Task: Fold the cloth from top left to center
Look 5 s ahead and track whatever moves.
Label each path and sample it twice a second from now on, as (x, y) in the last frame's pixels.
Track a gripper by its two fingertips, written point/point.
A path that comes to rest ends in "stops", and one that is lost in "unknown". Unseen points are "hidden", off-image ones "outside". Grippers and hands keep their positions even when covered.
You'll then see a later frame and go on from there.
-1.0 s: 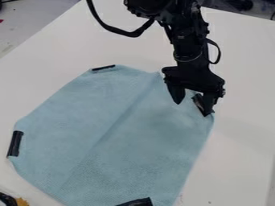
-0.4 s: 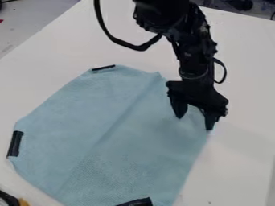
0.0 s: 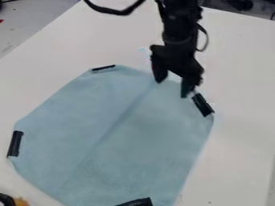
light blue cloth with black taped corners: (113, 137) (113, 137) (113, 137) (113, 137) (113, 137) (112, 136) (113, 133) (113, 132) (113, 138) (113, 142) (111, 148)
black robot gripper: (159, 83)/(184, 97) (142, 78)/(161, 88) (126, 73)/(138, 79) (110, 68)/(115, 69) (107, 67)/(112, 69) (107, 66)/(114, 69) (111, 63)/(115, 65) (118, 63)/(122, 65) (121, 93)/(125, 95) (125, 118)/(129, 120) (125, 119)/(136, 130)

